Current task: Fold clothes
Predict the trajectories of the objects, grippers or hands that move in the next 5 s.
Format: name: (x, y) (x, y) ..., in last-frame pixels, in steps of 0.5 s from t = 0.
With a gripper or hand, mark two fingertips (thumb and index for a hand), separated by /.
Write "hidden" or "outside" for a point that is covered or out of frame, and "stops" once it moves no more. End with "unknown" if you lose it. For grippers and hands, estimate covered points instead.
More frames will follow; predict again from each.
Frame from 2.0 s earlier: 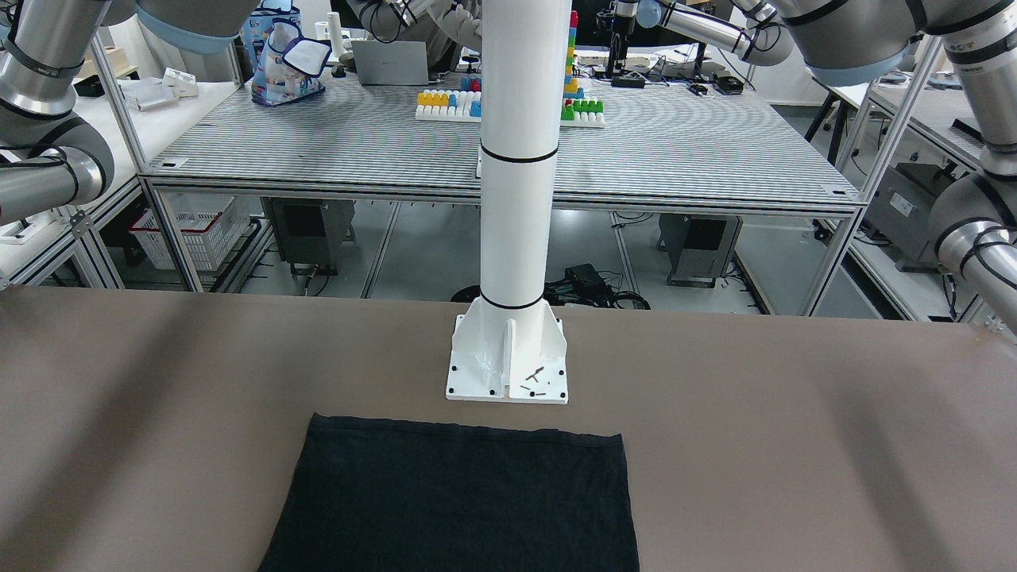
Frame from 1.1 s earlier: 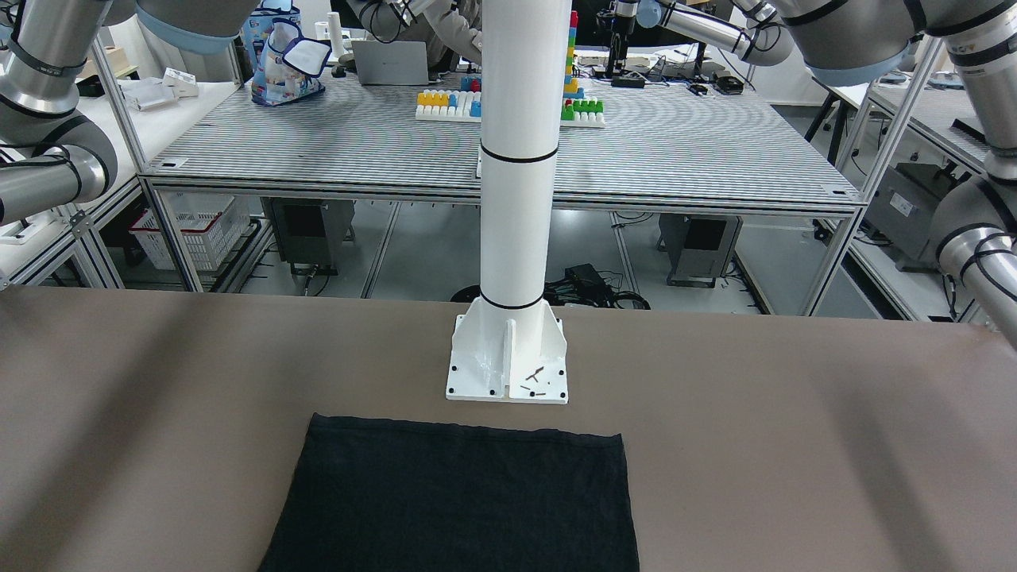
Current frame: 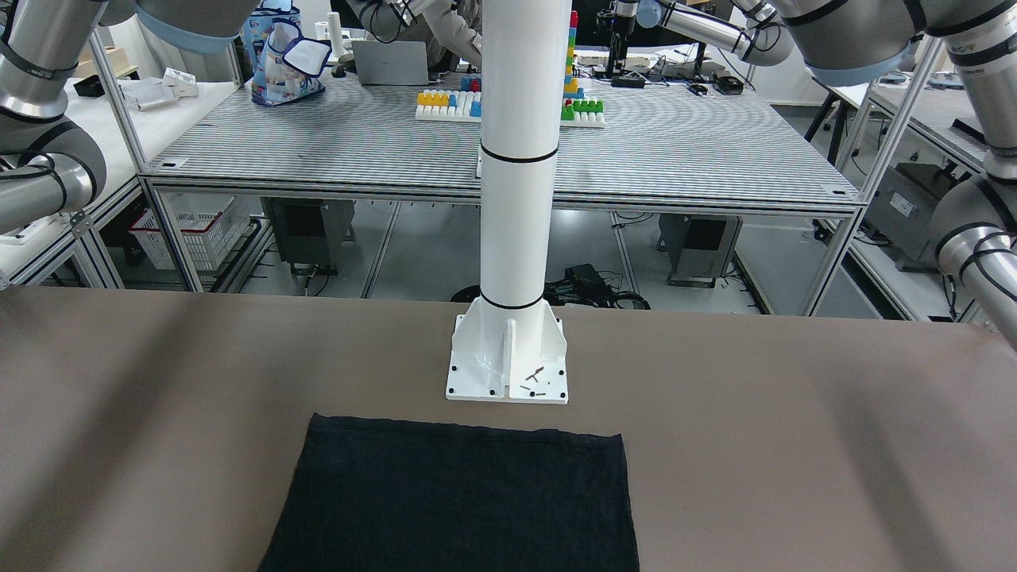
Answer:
hand on the left: outside outside outside outside outside (480, 32)/(483, 38) (477, 34)/(477, 42) (473, 45)/(470, 55) (471, 60)/(466, 69) (472, 67)/(467, 77) (473, 74)/(468, 85)

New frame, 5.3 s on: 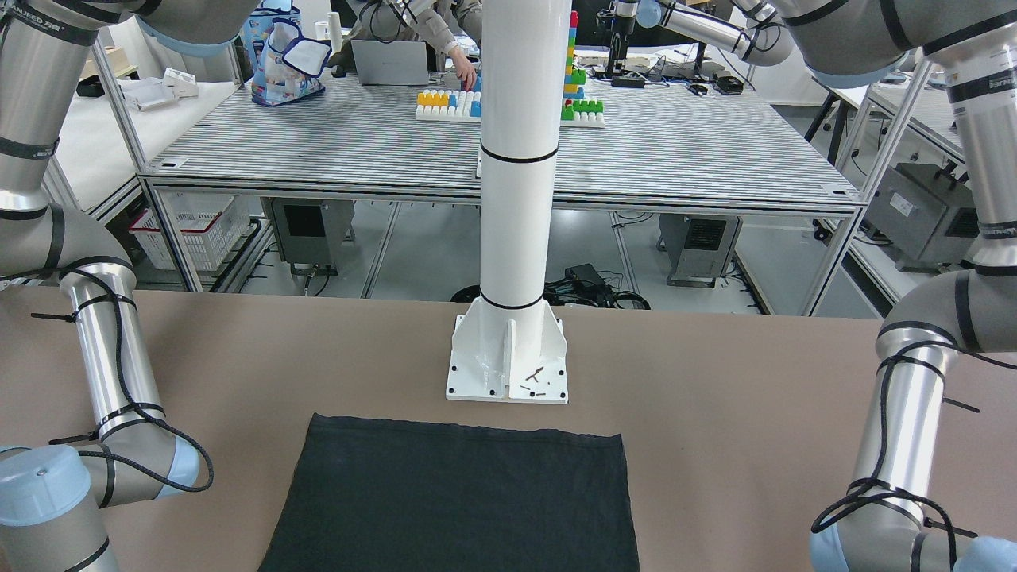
blue and red toy blocks: (472, 84) (470, 80) (468, 75) (466, 76) (464, 78) (462, 79) (462, 79) (456, 71) (436, 42) (414, 64) (390, 94)
hand on the left: (474, 78)/(469, 89) (465, 71)/(460, 81) (457, 69)/(452, 80) (455, 72)/(451, 82) (454, 76)/(450, 86) (453, 78)/(450, 87) (453, 78)/(450, 87) (447, 68)/(444, 77) (430, 34)/(425, 44) (404, 54)/(399, 64) (378, 81)/(373, 91)
hand on the right: outside (474, 65)/(480, 73) (468, 60)/(474, 66) (465, 63)/(473, 70) (462, 67)/(472, 75) (461, 70)/(472, 78) (461, 71)/(472, 78) (457, 64)/(467, 72) (446, 40)/(450, 52) (427, 52)/(431, 63) (406, 69)/(412, 79)

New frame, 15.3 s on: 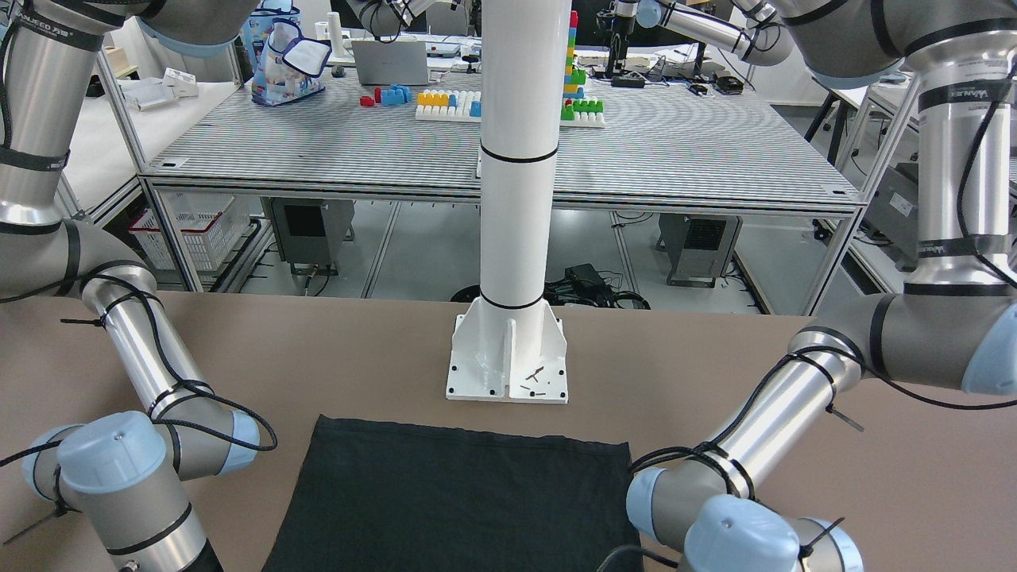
left gripper: outside outside (231, 493)/(281, 487) (269, 452)/(313, 442) (283, 446)/(323, 436) (298, 440)/(333, 429) (312, 434)/(343, 423) (326, 431)/(336, 427) (332, 427)/(338, 424) (336, 424)/(340, 420) (337, 420)/(342, 416)
right gripper: outside outside (607, 562)/(661, 570) (591, 529)/(648, 546) (587, 526)/(644, 543) (584, 523)/(640, 540) (580, 520)/(636, 537) (580, 521)/(636, 538) (582, 507)/(636, 524) (586, 487)/(639, 505) (608, 449)/(651, 470)

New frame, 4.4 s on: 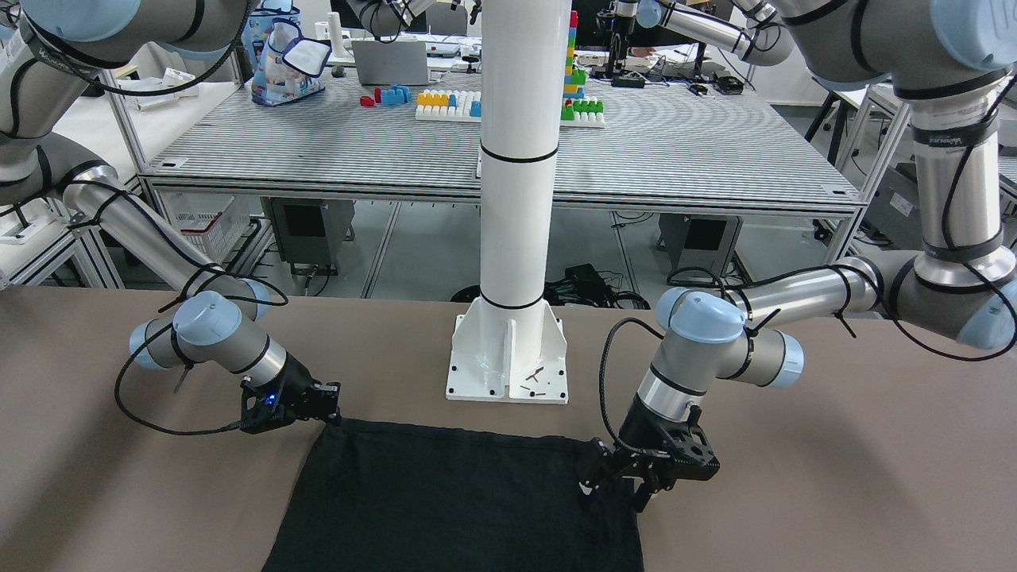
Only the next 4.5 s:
black T-shirt: (459, 505) (461, 504) (461, 504) (461, 504) (460, 503) (459, 502) (459, 499) (461, 460) (462, 470) (462, 480)
left gripper: (335, 424)/(340, 421) (337, 420)/(341, 417) (338, 420)/(343, 417) (340, 421)/(345, 418) (341, 419)/(346, 416) (341, 417)/(346, 414) (341, 412)/(346, 409) (330, 323)/(333, 317) (316, 356)/(320, 349) (303, 388)/(308, 381)
right gripper: (583, 493)/(637, 510) (604, 455)/(649, 475) (601, 445)/(644, 460) (593, 441)/(634, 450) (597, 435)/(623, 441) (601, 429)/(611, 433) (601, 420)/(607, 423) (608, 336)/(613, 340) (620, 364)/(625, 370) (632, 393)/(637, 399)

